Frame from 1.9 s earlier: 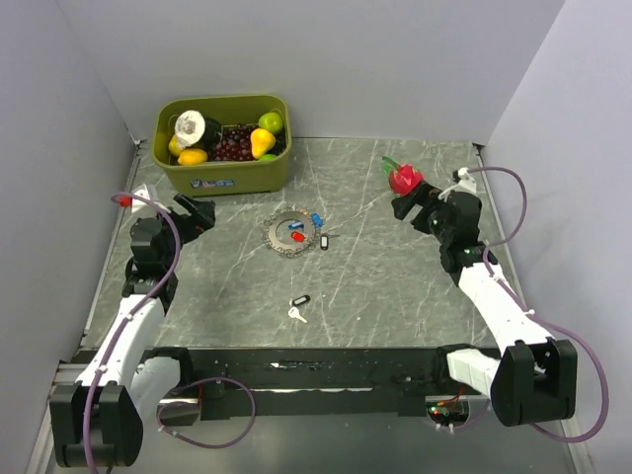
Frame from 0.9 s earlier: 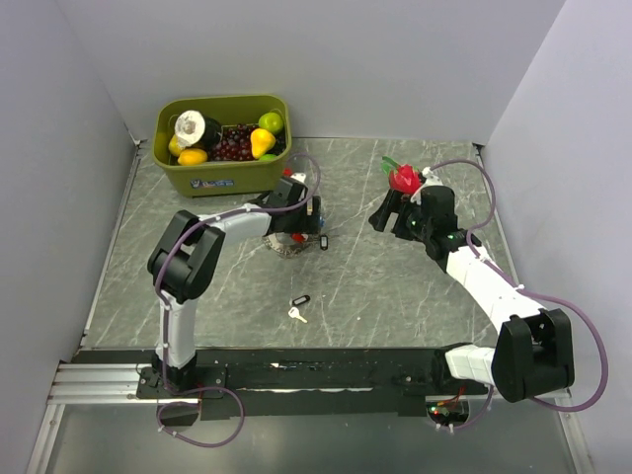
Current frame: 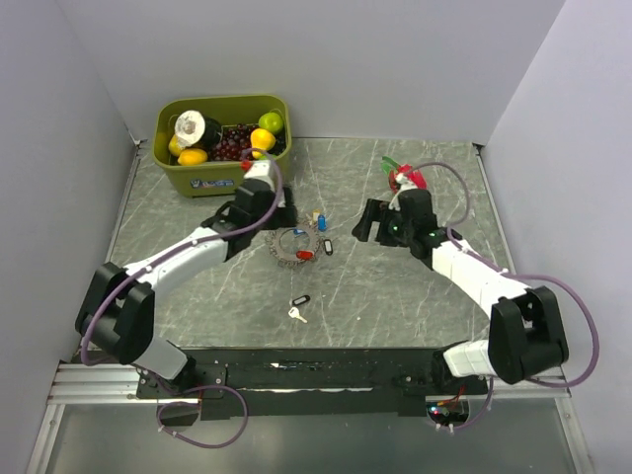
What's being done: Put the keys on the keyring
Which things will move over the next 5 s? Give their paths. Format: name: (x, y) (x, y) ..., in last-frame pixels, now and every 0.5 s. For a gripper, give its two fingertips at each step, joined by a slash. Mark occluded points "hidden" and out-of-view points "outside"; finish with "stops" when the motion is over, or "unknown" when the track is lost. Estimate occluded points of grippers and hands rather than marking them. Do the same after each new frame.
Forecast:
large metal keyring with tagged keys: (295, 243) (295, 243) (297, 242) (301, 245) (302, 246) (302, 246) (309, 246) (320, 249) (324, 251) (322, 251) (324, 262)
robot's left gripper: (265, 214)/(295, 213) (252, 252)/(275, 245) (269, 240)/(286, 235) (275, 243)/(294, 240) (256, 241)/(284, 238) (254, 230)/(281, 225) (281, 235)/(303, 237) (299, 243)/(319, 250) (280, 229)/(305, 231) (282, 249)/(301, 246) (294, 245)/(311, 243)
robot's right gripper: (354, 231)/(380, 235) (331, 226)/(344, 227) (322, 240)/(326, 240) (320, 266)/(323, 266) (322, 247)/(339, 246) (335, 240)/(359, 241) (339, 241)/(364, 242) (346, 237)/(372, 239) (344, 247)/(370, 249) (346, 254)/(348, 255) (348, 275)/(348, 275)

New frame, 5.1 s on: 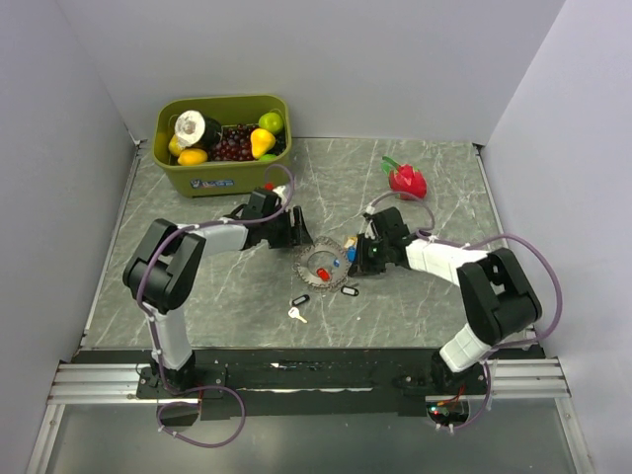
robot's left gripper: (293, 245)/(312, 243) (277, 232)/(300, 231) (273, 240)/(296, 239) (272, 244)/(295, 242) (273, 252)/(296, 251) (279, 254)/(302, 254) (280, 254)/(302, 254) (279, 254)/(301, 254) (278, 254)/(301, 254) (295, 255)/(316, 257) (296, 258)/(317, 258)
robot's right gripper: (350, 273)/(350, 273) (342, 249)/(367, 250) (334, 233)/(357, 233) (329, 234)/(339, 232) (346, 261)/(356, 259) (347, 278)/(354, 277) (347, 277)/(347, 277) (359, 273)/(359, 273) (352, 269)/(364, 266) (348, 269)/(359, 266) (337, 284)/(347, 279)

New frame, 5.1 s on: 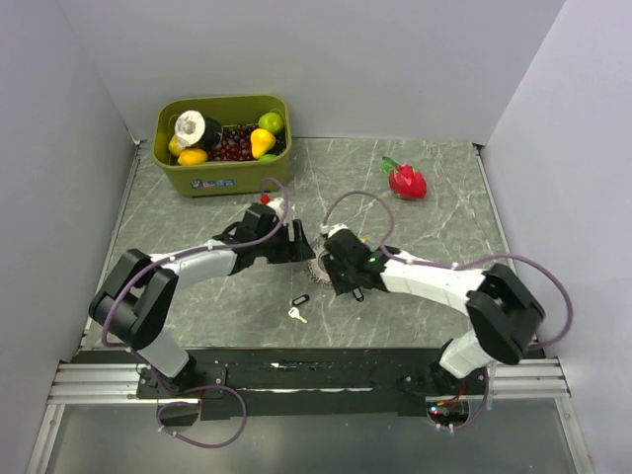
large metal keyring with tagged keys: (332, 261) (332, 261) (332, 261) (332, 260) (329, 259) (326, 258) (322, 264) (320, 273) (321, 278) (320, 292) (319, 295)
robot's left gripper: (293, 257)/(314, 255) (285, 260)/(306, 256) (286, 260)/(305, 256) (285, 260)/(305, 257) (282, 258)/(302, 256) (277, 250)/(298, 250) (282, 245)/(301, 249) (285, 229)/(302, 240) (297, 234)/(304, 249) (307, 248)/(307, 261) (317, 255)/(317, 264)
robot's right gripper: (335, 286)/(345, 282) (338, 290)/(344, 286) (338, 288)/(343, 285) (339, 284)/(339, 284) (331, 281)/(331, 281) (336, 270)/(336, 270) (333, 268)/(333, 268) (330, 252)/(330, 252) (325, 254)/(325, 254) (322, 265)/(322, 265) (322, 268)/(322, 268)

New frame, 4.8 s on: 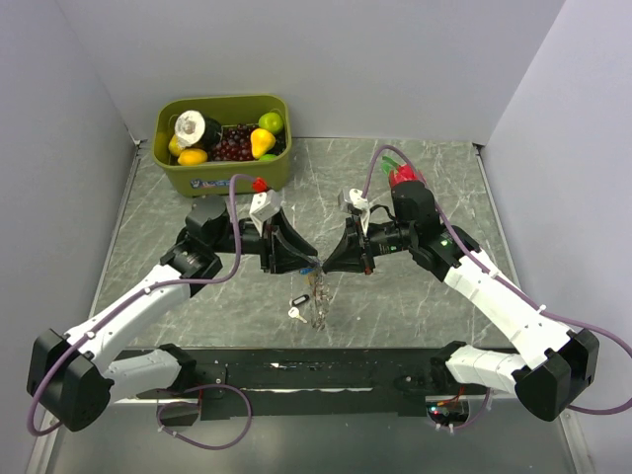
large metal keyring with tagged keys: (318, 294) (320, 296) (322, 296) (325, 287) (328, 278) (318, 283) (310, 289) (301, 278) (267, 254) (260, 248) (243, 247)
robot's left gripper: (316, 253)/(316, 264) (319, 256)/(319, 263) (320, 257)/(320, 266) (321, 263)/(321, 263) (320, 257)/(320, 257) (311, 252)/(311, 252) (304, 264)/(304, 264) (301, 252)/(301, 252) (261, 232)/(261, 232) (242, 232)/(242, 232) (224, 232)/(224, 232)
robot's right gripper: (322, 267)/(322, 267) (323, 267)/(323, 267) (324, 265)/(324, 265) (324, 262)/(324, 262) (335, 247)/(350, 215) (338, 241)/(355, 211) (334, 247)/(348, 217) (333, 248)/(347, 219) (332, 265)/(345, 239) (316, 287)/(329, 261) (305, 303)/(315, 289)

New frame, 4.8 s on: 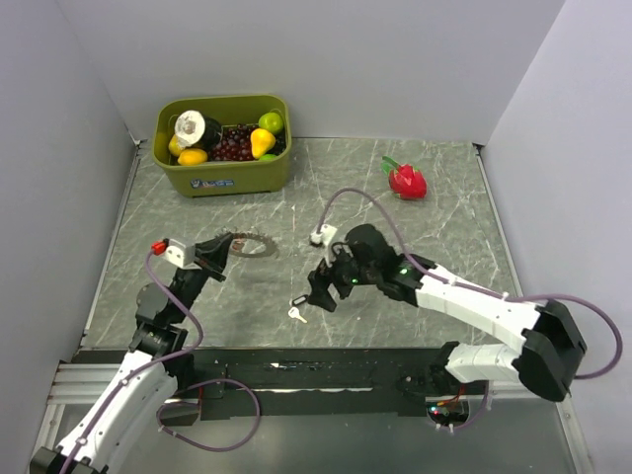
large metal keyring with tagged keys: (248, 245) (235, 251) (234, 252) (247, 250) (242, 251) (242, 252) (248, 252) (247, 258) (245, 260) (247, 261) (250, 261)
silver key with black tag: (298, 307) (298, 307) (300, 301) (303, 287) (303, 287) (303, 287) (302, 287) (300, 288) (304, 283) (311, 279) (320, 286)
robot's right gripper: (308, 300)/(322, 276) (300, 299)/(301, 298) (298, 302)/(298, 302) (327, 290)/(327, 290) (307, 280)/(316, 274) (298, 281)/(301, 279) (296, 286)/(305, 283) (295, 286)/(299, 284) (297, 283)/(297, 283) (317, 279)/(317, 279) (319, 292)/(324, 289)

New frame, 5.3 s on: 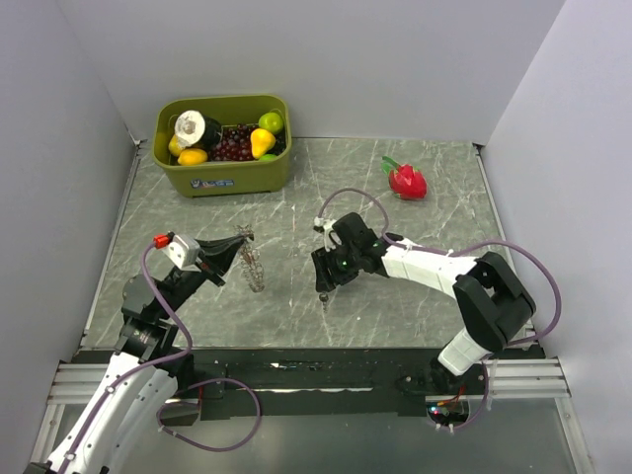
silver key with black tag: (324, 294) (324, 294) (321, 296) (319, 289) (323, 290) (324, 290) (323, 290) (321, 289) (319, 289) (316, 272) (314, 283)
robot's right gripper: (317, 289)/(330, 282) (321, 293)/(329, 290) (320, 294)/(321, 293) (320, 286)/(320, 286) (321, 288)/(323, 287) (320, 287)/(326, 284) (319, 289)/(325, 288) (318, 288)/(320, 288) (318, 290)/(318, 290) (316, 276)/(316, 276) (316, 287)/(316, 287)

